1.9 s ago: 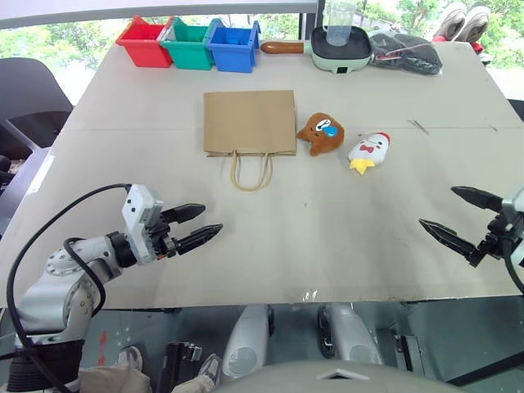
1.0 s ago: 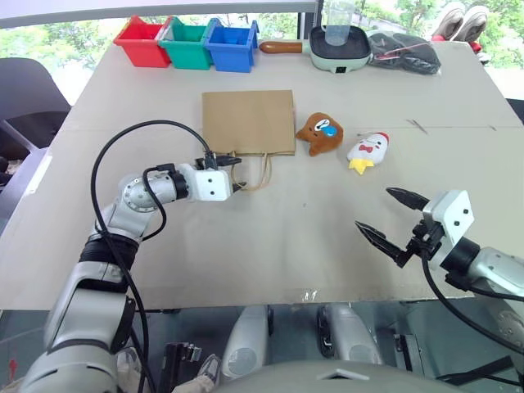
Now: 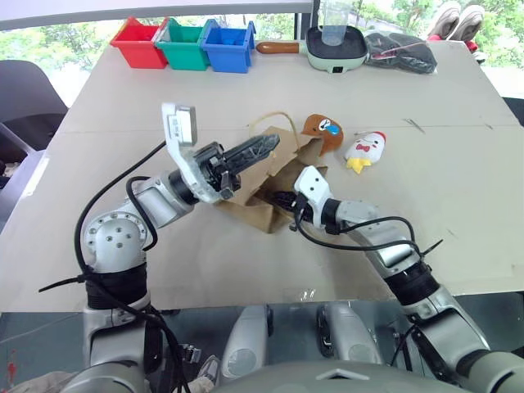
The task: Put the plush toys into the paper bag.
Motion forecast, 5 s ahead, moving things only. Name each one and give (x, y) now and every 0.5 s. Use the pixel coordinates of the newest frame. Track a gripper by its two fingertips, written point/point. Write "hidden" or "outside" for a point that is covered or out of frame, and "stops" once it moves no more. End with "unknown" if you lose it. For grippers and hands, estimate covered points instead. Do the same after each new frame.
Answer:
brown paper bag: (266, 179) (262, 175) (267, 171) (267, 172) (271, 173) (269, 170) (259, 176) (249, 187) (241, 183) (238, 176) (238, 175)
white chicken plush toy: (368, 151) (368, 151) (368, 151) (366, 150) (381, 128) (340, 152) (290, 174) (270, 193) (253, 195) (245, 188) (244, 188)
brown plush toy: (322, 133) (322, 133) (322, 133) (322, 133) (322, 133) (322, 133) (322, 133) (322, 133) (319, 134) (320, 130) (306, 131)
left gripper: (276, 136)/(279, 139) (236, 100)/(240, 104) (235, 104)/(239, 108) (251, 107)/(254, 111) (261, 106)/(264, 111) (270, 104)/(273, 108) (274, 115)/(277, 119) (255, 128)/(258, 132) (227, 118)/(231, 122) (213, 106)/(217, 111) (229, 103)/(233, 108)
right gripper: (273, 193)/(271, 198) (272, 193)/(269, 197) (322, 155)/(306, 181) (356, 138)/(341, 159) (376, 127)/(367, 136) (341, 148)/(331, 160) (289, 166)/(282, 181) (275, 164)/(269, 196) (311, 130)/(292, 156) (328, 115)/(313, 125) (304, 123)/(298, 131)

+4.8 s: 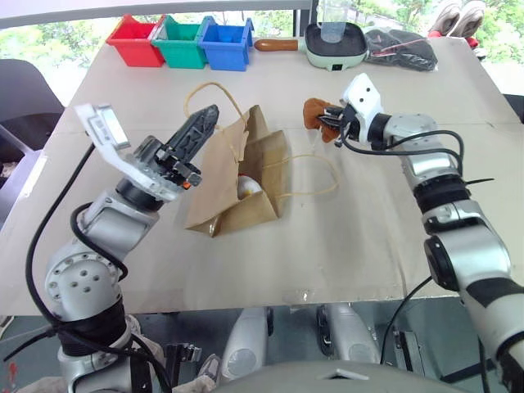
brown paper bag: (237, 175) (239, 176) (239, 184) (238, 196) (237, 196) (253, 173) (267, 161) (265, 169) (260, 159) (262, 152) (287, 165)
white chicken plush toy: (244, 188) hidden hidden hidden hidden hidden (286, 175) (282, 178) (275, 173) (274, 170) (293, 180)
brown plush toy: (324, 119) (279, 150) hidden hidden hidden hidden (262, 150) (259, 153) (263, 143) (276, 136) (305, 152)
left gripper: (215, 105)/(219, 110) (251, 101)/(254, 105) (263, 100)/(266, 104) (259, 101)/(262, 105) (251, 106)/(253, 110) (245, 77)/(248, 82) (241, 99)/(244, 103) (227, 138)/(230, 142) (206, 104)/(210, 109) (201, 80)/(206, 84) (242, 120)/(249, 129)
right gripper: (324, 110)/(318, 117) (273, 143)/(269, 153) (249, 160)/(248, 174) (245, 166)/(244, 186) (271, 160)/(268, 190) (321, 159)/(307, 180) (362, 155)/(343, 160) (327, 122)/(308, 129) (294, 80)/(283, 86) (286, 61)/(281, 66) (333, 127)/(320, 139)

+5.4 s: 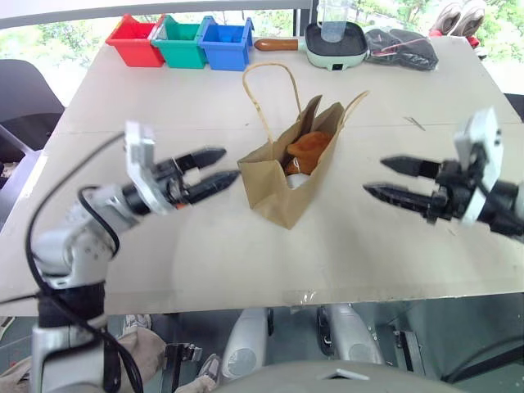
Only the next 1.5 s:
brown plush toy: (309, 152) (307, 151) (299, 142) hidden
left gripper: (226, 151)/(241, 172) (256, 170)/(273, 197) (262, 169)/(293, 183) (269, 168)/(277, 169)
right gripper: (380, 161)/(363, 188) (305, 187)/(301, 192) (296, 174)/(292, 179) (357, 165)/(340, 188)

